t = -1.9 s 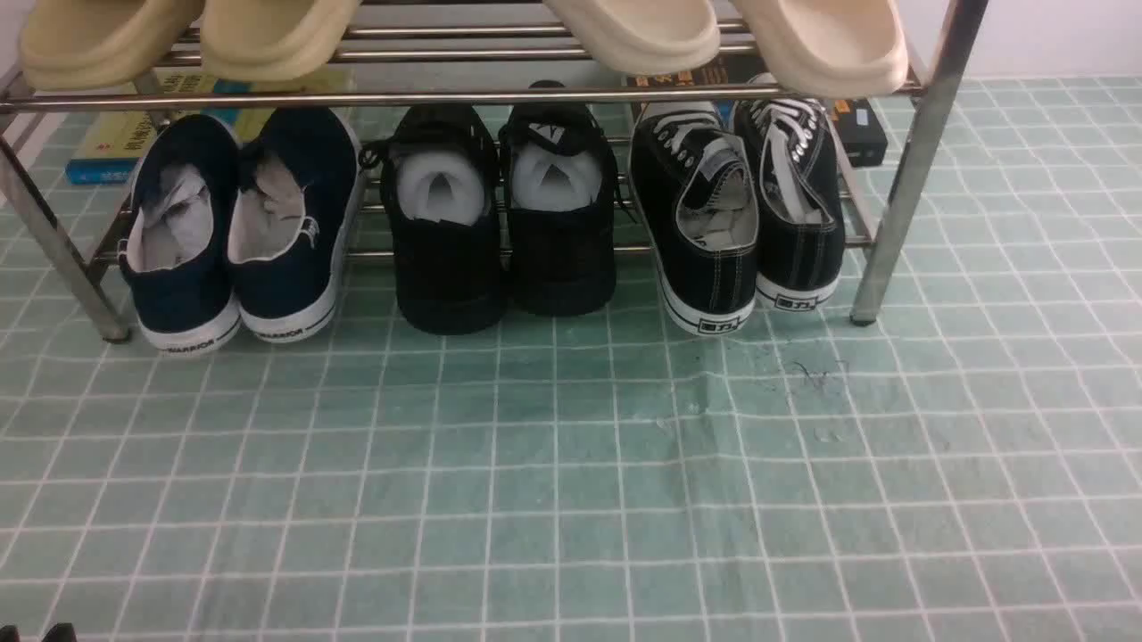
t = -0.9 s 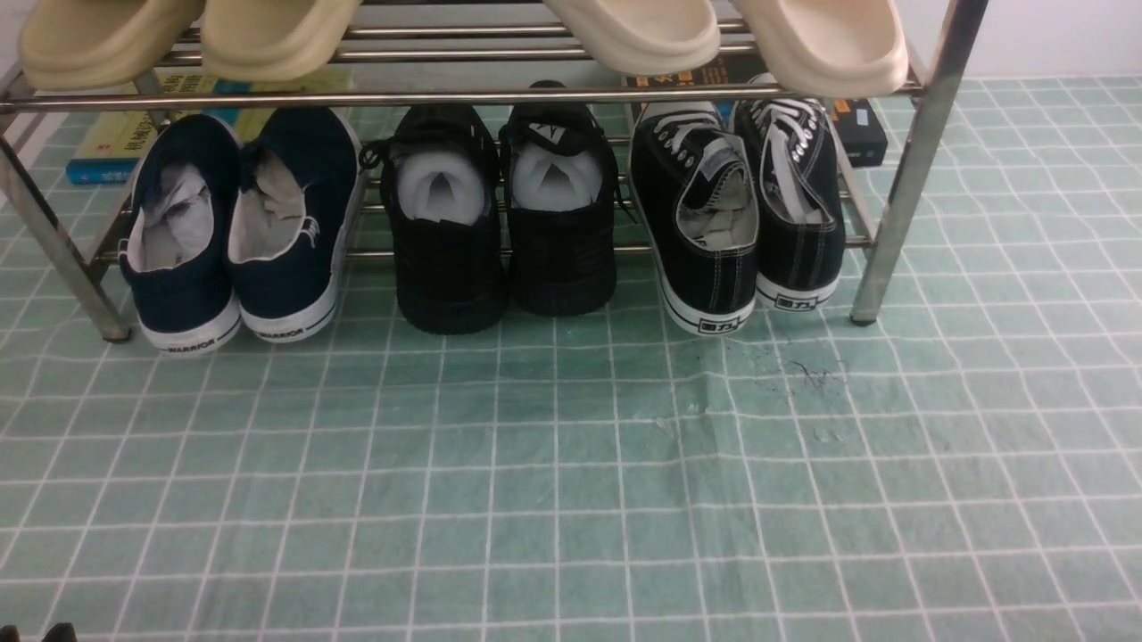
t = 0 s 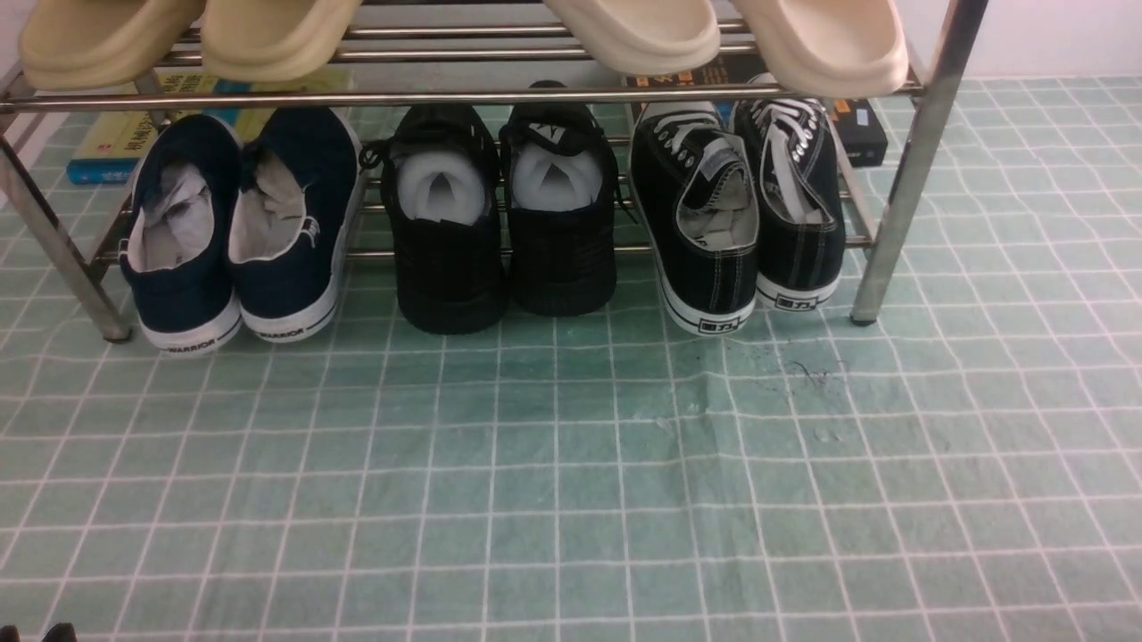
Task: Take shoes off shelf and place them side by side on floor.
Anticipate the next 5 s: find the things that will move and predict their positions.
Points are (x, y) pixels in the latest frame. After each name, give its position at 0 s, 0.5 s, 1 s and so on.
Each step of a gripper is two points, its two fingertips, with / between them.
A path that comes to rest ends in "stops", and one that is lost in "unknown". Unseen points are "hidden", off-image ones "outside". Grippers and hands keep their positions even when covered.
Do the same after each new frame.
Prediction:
black canvas sneaker with white laces: (696, 214) (696, 214) (696, 214) (696, 214) (696, 214) (696, 214) (698, 215) (696, 210) (722, 187) (792, 321) (742, 476)
robot's right gripper: outside outside outside (875, 462)/(892, 462) (670, 290)/(718, 283) (629, 191)/(673, 178) (634, 200)/(646, 196) (634, 184)/(637, 184) (630, 60)/(633, 60) (699, 253)/(703, 251) (659, 424)/(663, 422)

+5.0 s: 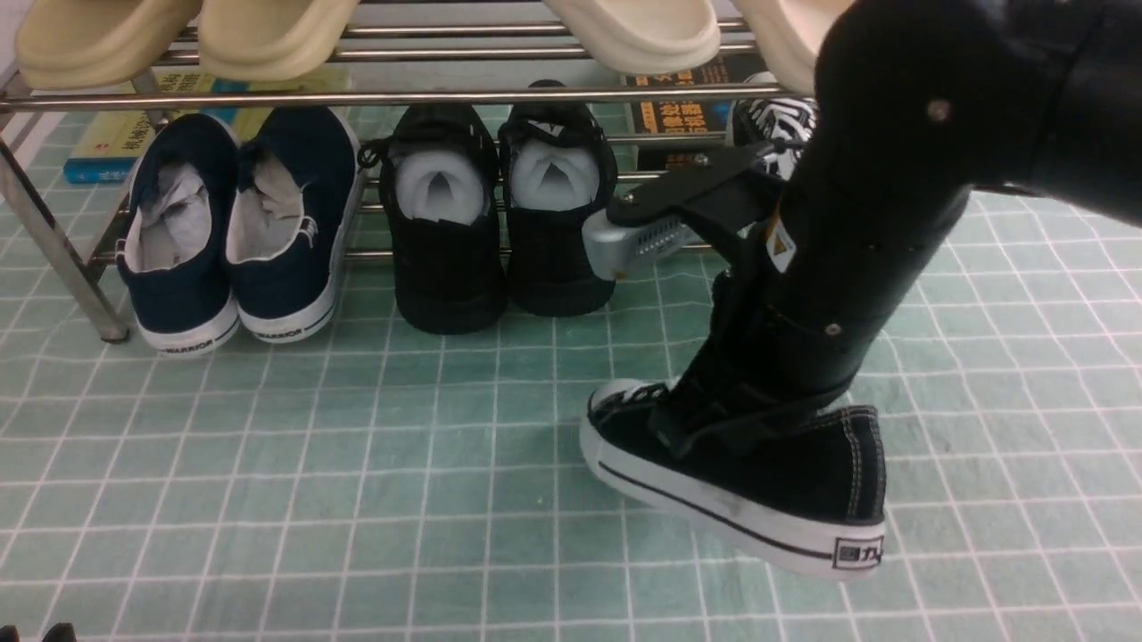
black canvas sneaker with white laces: (742, 476) (771, 419) (719, 387) (704, 419) (688, 450) stops
black canvas sneaker with white laces: (796, 200) (796, 200) (796, 200) (796, 200) (796, 200) (796, 200) (797, 203) (809, 234) (829, 282) (843, 326) (837, 355)
robot's right gripper: (659, 424)/(663, 422) (689, 372)/(694, 369) (645, 347)/(650, 346) (614, 402)/(621, 401) (593, 346)/(645, 336) (701, 165)/(751, 156) (703, 215)/(745, 199) (769, 229)/(772, 228) (774, 416)/(778, 415) (760, 346)/(763, 345) (743, 380)/(746, 379)

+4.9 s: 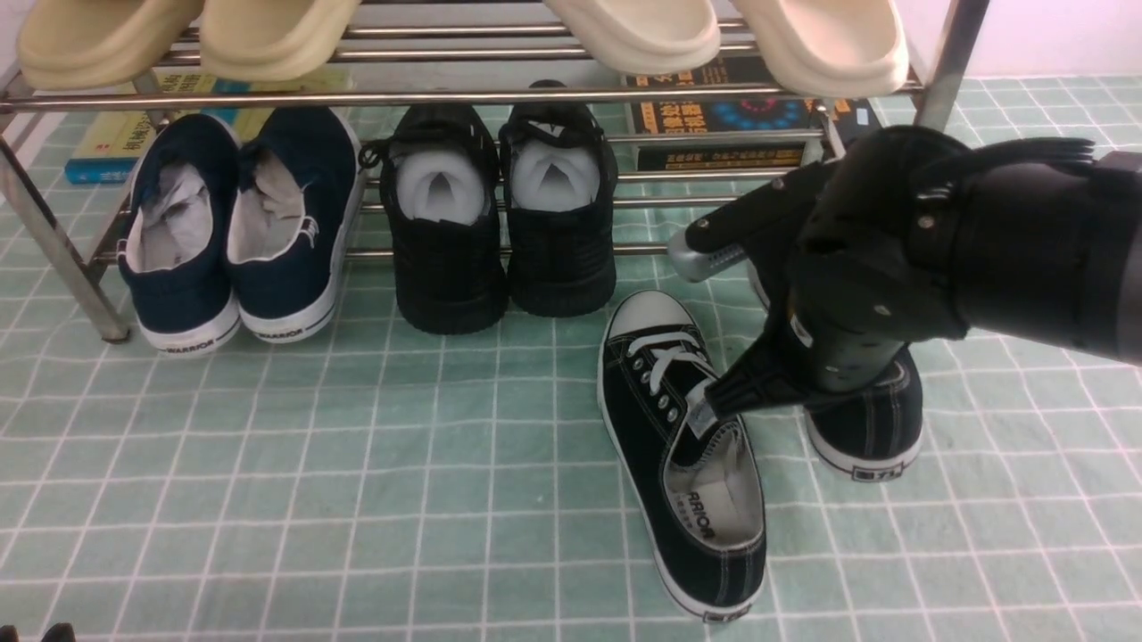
black canvas sneaker with white laces: (839, 348) (830, 383) (819, 428) (814, 410) (805, 446) stops
robot's right gripper: (750, 373)/(753, 372) (731, 409)/(734, 407) (730, 451)/(734, 450) (730, 431)/(738, 427) (754, 450)/(788, 434) (980, 436)/(980, 436) (957, 545)/(957, 545) (946, 564)/(947, 563) (945, 566)/(947, 564) (991, 552)/(994, 549) outside

